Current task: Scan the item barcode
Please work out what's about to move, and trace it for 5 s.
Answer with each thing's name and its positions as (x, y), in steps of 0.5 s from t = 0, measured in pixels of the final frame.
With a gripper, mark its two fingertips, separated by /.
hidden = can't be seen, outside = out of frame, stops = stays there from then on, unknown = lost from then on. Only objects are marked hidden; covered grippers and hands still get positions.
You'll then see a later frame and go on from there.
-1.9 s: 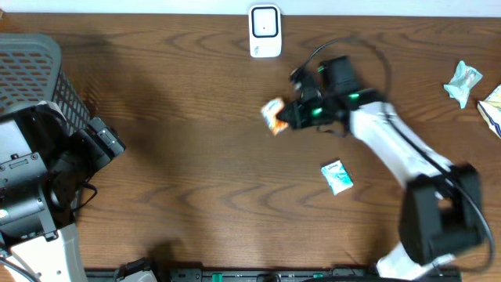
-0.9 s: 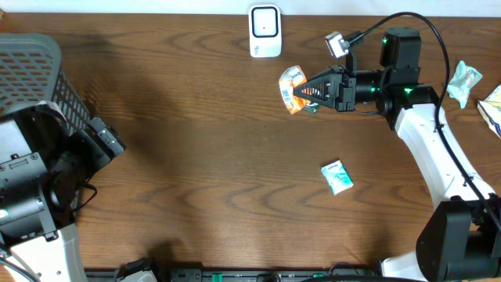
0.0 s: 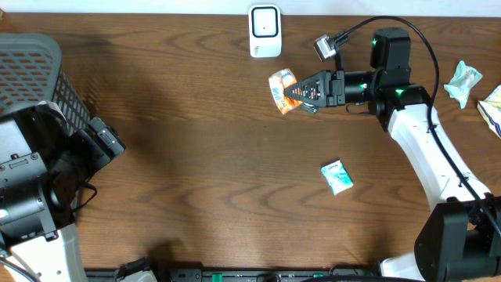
orange tissue pack: (285, 91) hidden hidden hidden hidden hidden (444, 91) (441, 104) stops
robot's right gripper: (285, 92)/(285, 92) (281, 96)/(282, 96) (282, 70)/(282, 70) (270, 1)/(270, 1) (272, 16)/(272, 16) (354, 4)/(355, 4) (428, 56)/(470, 58) (367, 75)/(397, 86) (328, 118)/(363, 120) (322, 145)/(361, 139) (335, 158)/(368, 156)

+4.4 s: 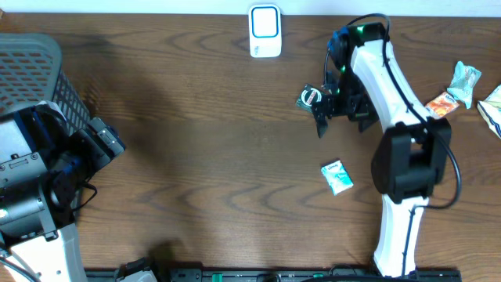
teal tissue pack: (337, 177) (337, 177) (337, 179) (319, 167) (299, 116) (280, 89) (266, 111) (258, 127) hidden hidden hidden
robot's right gripper: (321, 137)/(359, 132) (331, 161)/(369, 157) (331, 164)/(351, 166) (325, 173)/(326, 173) (300, 80)/(300, 80) (273, 87)/(273, 87) (268, 102)/(268, 102) (270, 109)/(270, 109) (276, 25)/(276, 25) (272, 11)/(272, 10) (279, 16)/(279, 16)

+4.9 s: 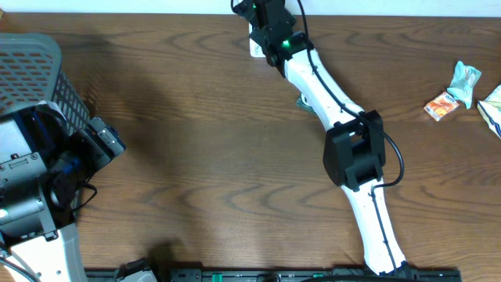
dark green box with white ring logo: (311, 99) (311, 99) (311, 99) (311, 99) (311, 99) (311, 99) (311, 99) (294, 88) (277, 78) (269, 74) (262, 71)
robot's right gripper: (272, 15)/(272, 15) (373, 21)/(373, 21) (465, 73)/(492, 78) (406, 60)/(428, 71) (310, 87)/(332, 88) (298, 88)/(331, 97) (294, 98)/(324, 110) (298, 101)/(317, 107) (283, 86)/(301, 87) (251, 80)/(256, 77) (250, 77)/(252, 73)

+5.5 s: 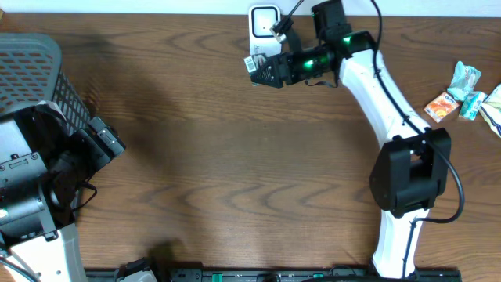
dark green box with white ring logo: (256, 68) hidden hidden hidden hidden hidden hidden hidden hidden hidden (459, 98)
robot's right gripper: (254, 78)/(266, 75) (286, 38)/(304, 33) outside (266, 24)/(277, 12) (292, 13)/(304, 2) (422, 61)/(441, 56) (432, 91)/(473, 95) (373, 79)/(420, 85) (329, 145)/(375, 137) (334, 156)/(380, 146) (319, 149)/(360, 135)

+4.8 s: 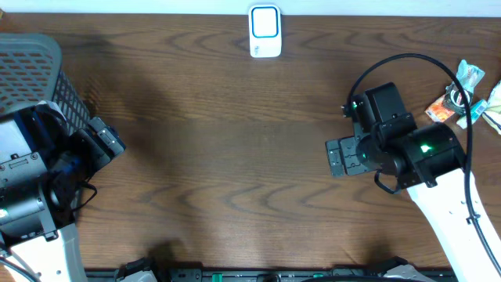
robot's left gripper: (74, 159)/(114, 132) (74, 159)/(114, 132) (74, 159)/(114, 132) (74, 159)/(114, 132) (74, 159)/(114, 132) (74, 159)/(114, 132) (74, 159)/(114, 132) (74, 159)/(114, 132) (74, 159)/(114, 132) (76, 161)/(116, 134) (105, 179)/(147, 165)
robot's right gripper: (331, 155)/(376, 145) (328, 153)/(367, 141) (337, 161)/(378, 148) (340, 160)/(382, 146) (348, 159)/(393, 149) (354, 159)/(399, 152) (362, 160)/(406, 159) stops

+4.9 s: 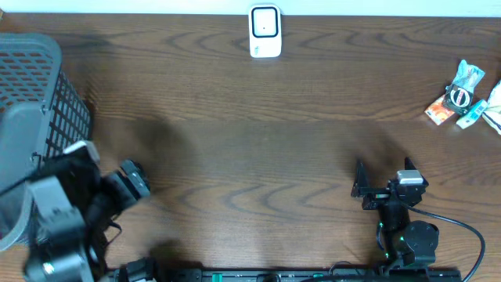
robot's left gripper: (97, 186)/(138, 166) (119, 181)/(162, 176) (124, 163)/(167, 162) (127, 155)/(169, 156) (136, 158)/(177, 162) (134, 158)/(175, 161) (129, 160)/(171, 160) stops

